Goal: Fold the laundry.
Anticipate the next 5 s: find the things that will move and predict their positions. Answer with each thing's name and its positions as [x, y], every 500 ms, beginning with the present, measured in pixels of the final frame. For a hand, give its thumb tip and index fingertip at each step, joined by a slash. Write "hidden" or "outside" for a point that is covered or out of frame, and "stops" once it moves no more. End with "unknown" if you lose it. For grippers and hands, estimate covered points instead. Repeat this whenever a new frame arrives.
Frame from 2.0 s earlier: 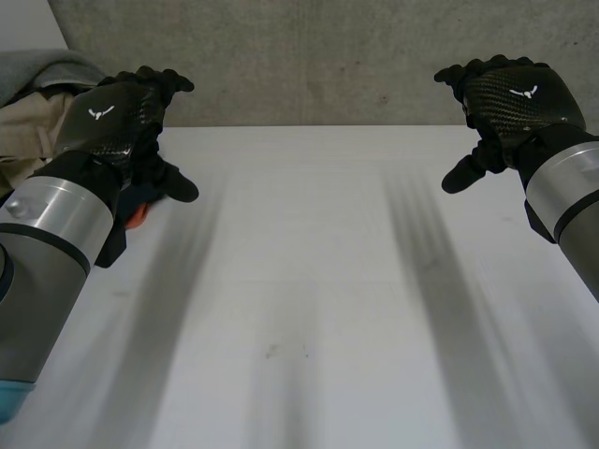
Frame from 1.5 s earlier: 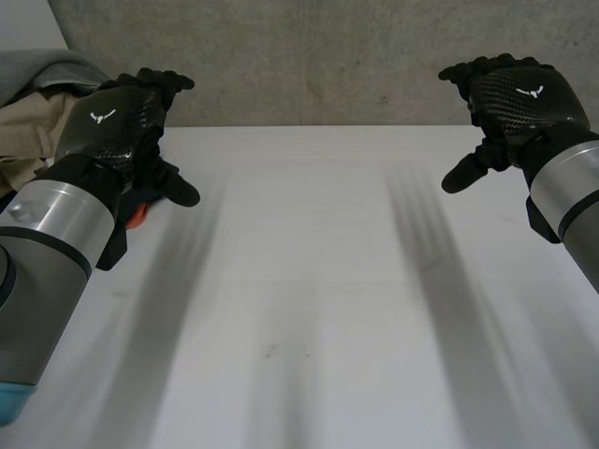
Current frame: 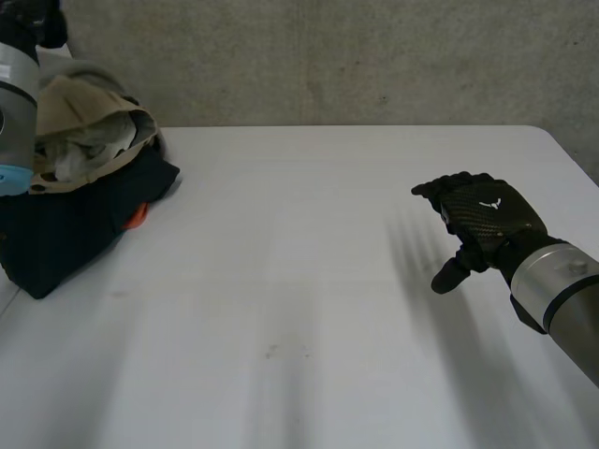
grey towel: [73, 101] [75, 105] [76, 105] [75, 70] [285, 206] [320, 285] [324, 279] [327, 272] [332, 267] [349, 214] [337, 120]
left robot hand: [58, 43]/[56, 19] [109, 77]/[98, 0] [48, 118]/[51, 74] outside [384, 122]/[400, 89] [268, 189]/[294, 89] [260, 206]/[283, 132] [252, 223]/[273, 174] [246, 208]/[255, 187] [200, 123]/[203, 102] [200, 65]/[206, 40]
right robot hand: [436, 287]/[415, 191] [445, 288]/[422, 193] [441, 298]/[418, 206] [441, 302]/[416, 210] [481, 261]/[468, 167] [475, 282]/[437, 189] [435, 258]/[401, 190] [394, 234]/[366, 191] [391, 218]/[364, 189] [481, 172]/[459, 147] [492, 60]/[482, 42]

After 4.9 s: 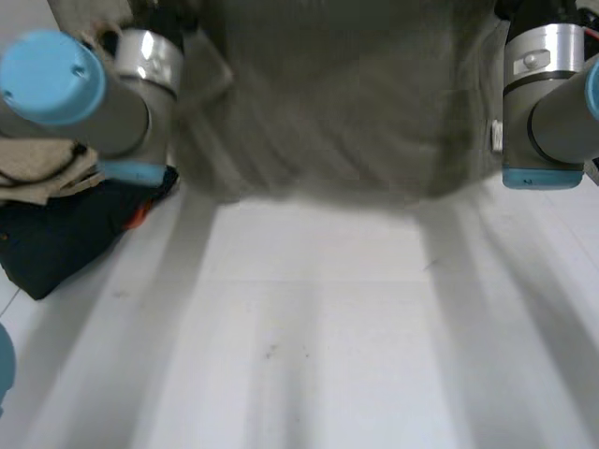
grey towel: [339, 98] [329, 198] [328, 236] [328, 237] [338, 227] [360, 223] [358, 74] [347, 210] [347, 264] [355, 272] [363, 272]
left robot hand: [190, 23]/[195, 0] [229, 218]/[242, 181] [204, 288]/[230, 215] [184, 308]/[200, 264] [171, 258]/[179, 234] [160, 208]/[172, 187] [134, 40]/[144, 37] [173, 243]/[188, 220] [189, 263]/[203, 236] [202, 236]/[220, 192] [205, 251]/[228, 183]
right robot hand: [505, 14]/[496, 0] [451, 223]/[441, 194] [496, 279]/[478, 249] [498, 282]/[479, 250] [521, 256]/[503, 228] [568, 201]/[548, 180] [580, 39]/[565, 36] [552, 235]/[529, 217] [521, 255]/[500, 231] [517, 223]/[494, 171] [542, 249]/[521, 197]

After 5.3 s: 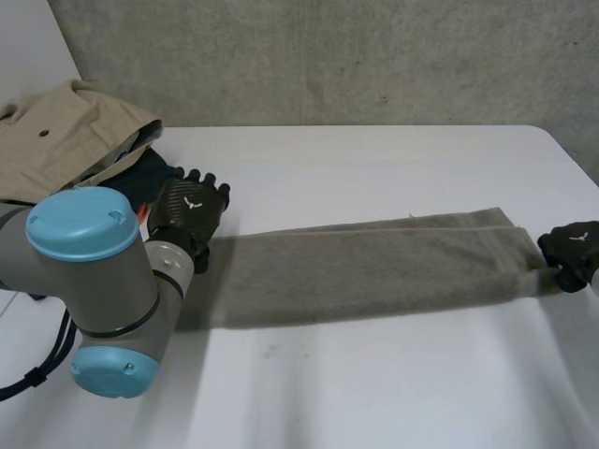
grey towel: [365, 273] [379, 278] [323, 282] [317, 281] [283, 287] [276, 290] [272, 293] [272, 294] [272, 285] [378, 236] [510, 176]
left robot hand: [200, 269]/[226, 191] [185, 259]/[210, 172] [182, 263]/[203, 173] [218, 279]/[244, 192] [175, 264]/[192, 178] [254, 280]/[269, 194] [243, 318]/[261, 234] [245, 285]/[273, 190] [246, 278]/[276, 181] [251, 268]/[282, 172] [259, 254]/[288, 160]
right robot hand: [562, 283]/[545, 249] [537, 210]/[519, 173] [355, 283]/[301, 218] [408, 297]/[374, 253] [281, 327]/[230, 269] [317, 303]/[290, 226] [334, 295]/[312, 224] [322, 340]/[310, 268] [313, 313]/[308, 266] [411, 244]/[410, 212] [536, 171]/[538, 148]

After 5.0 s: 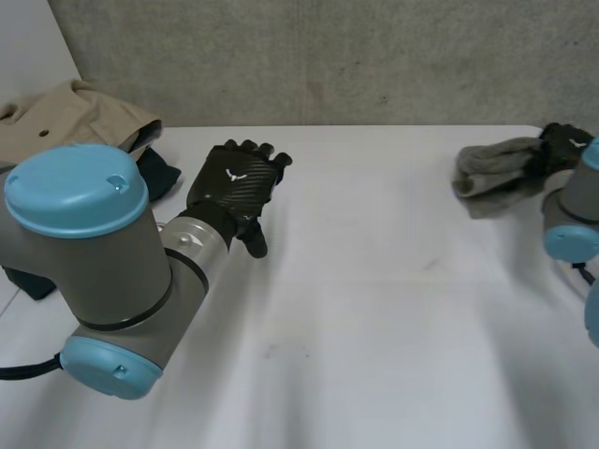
grey towel: [510, 176] [557, 187] [563, 190] stops
khaki shorts: [66, 142] [66, 142] [66, 142] [69, 141] [68, 142] [70, 145] [103, 138] [183, 117] [325, 227] [382, 271] [395, 258]
left robot hand: [259, 254]/[288, 160] [271, 263]/[303, 168] [236, 184]/[256, 80] [59, 158]/[61, 100] [183, 95]/[197, 73] [111, 133]/[124, 81] [118, 127]/[130, 71] [243, 58]/[255, 33] [285, 138]/[309, 58] [268, 247]/[302, 170] [298, 259]/[325, 209]
right robot hand: [536, 171]/[538, 148] [590, 198]/[596, 175] [557, 124]/[579, 31] [431, 311]/[369, 236] [510, 227]/[490, 128] [507, 242]/[486, 147] [506, 250]/[486, 158] [511, 249]/[492, 156] [518, 255]/[500, 162] [472, 313]/[454, 223] [486, 250]/[475, 201]

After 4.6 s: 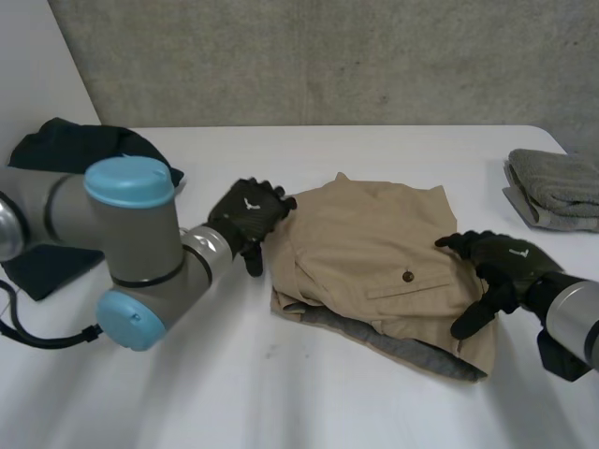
khaki shorts: [382, 271] [398, 254] [391, 268] [383, 282] [373, 282] [370, 242] [362, 199] [333, 229] [304, 257] [304, 257] [299, 257]
left robot hand: [256, 273]/[293, 204] [309, 255]/[333, 210] [291, 284]/[315, 219] [273, 313]/[297, 228] [282, 309]/[299, 246] [266, 221]/[278, 178] [224, 111]/[238, 61] [216, 136]/[232, 70] [210, 170]/[231, 89] [278, 306]/[304, 253] [223, 258]/[239, 201]
right robot hand: [456, 332]/[438, 243] [494, 229]/[484, 191] [492, 239]/[474, 183] [490, 248]/[464, 175] [445, 323]/[413, 242] [433, 286]/[407, 217] [455, 158]/[439, 105] [428, 183]/[403, 116] [404, 217]/[369, 138] [408, 340]/[371, 270] [408, 335]/[373, 268]

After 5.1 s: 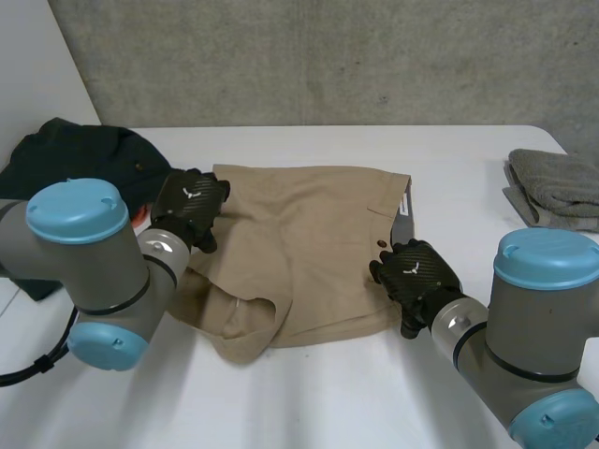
khaki shorts: [298, 257] [298, 257] [298, 257] [298, 257] [298, 258] [296, 262] [295, 265] [308, 267] [339, 317] [339, 311] [339, 311]
left robot hand: [212, 249]/[226, 191] [197, 254]/[212, 208] [192, 251]/[211, 191] [283, 376]/[328, 292] [228, 343]/[250, 287] [191, 341]/[213, 285] [193, 393]/[223, 330] [180, 373]/[207, 313] [194, 430]/[217, 386] [209, 367]/[239, 309] [206, 407]/[247, 334]
right robot hand: [408, 334]/[373, 268] [408, 335]/[373, 268] [406, 333]/[373, 276] [419, 322]/[389, 271] [417, 337]/[387, 281] [406, 323]/[378, 280] [422, 309]/[399, 265] [447, 309]/[415, 262] [496, 371]/[456, 335] [478, 341]/[440, 299] [479, 338]/[441, 295]

